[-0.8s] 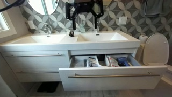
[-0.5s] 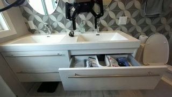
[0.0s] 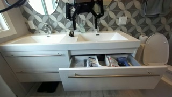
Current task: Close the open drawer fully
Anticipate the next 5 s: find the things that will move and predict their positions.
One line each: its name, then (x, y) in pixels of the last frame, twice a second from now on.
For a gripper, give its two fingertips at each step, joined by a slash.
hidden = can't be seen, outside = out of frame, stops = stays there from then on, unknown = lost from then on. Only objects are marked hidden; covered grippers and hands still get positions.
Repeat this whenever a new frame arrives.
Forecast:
white drawer with metal bar handle: (111, 73) (111, 73) (111, 73) (111, 73) (111, 73) (111, 73) (111, 73) (110, 72) (109, 70) (108, 67) (106, 65)
gripper: (96, 28)/(77, 30) (102, 39)/(84, 41) (105, 53)/(90, 54) (106, 61)/(91, 62) (106, 61)/(91, 62) (103, 68)/(92, 68) (101, 72)/(97, 72) (100, 73)/(99, 73) (100, 71)/(99, 70) (100, 64)/(100, 64) (101, 59)/(101, 59)

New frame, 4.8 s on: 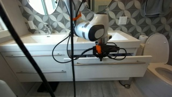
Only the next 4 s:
white drawer with metal bar handle: (107, 65) (106, 63) (105, 61) (104, 59) stops
gripper: (101, 61)/(101, 61) (101, 57)/(101, 57) (101, 54)/(101, 54) (100, 53)/(100, 53) (101, 51)/(101, 51) (102, 54)/(102, 54) (103, 56)/(99, 55) (97, 45)/(87, 43) (89, 37)/(78, 36)

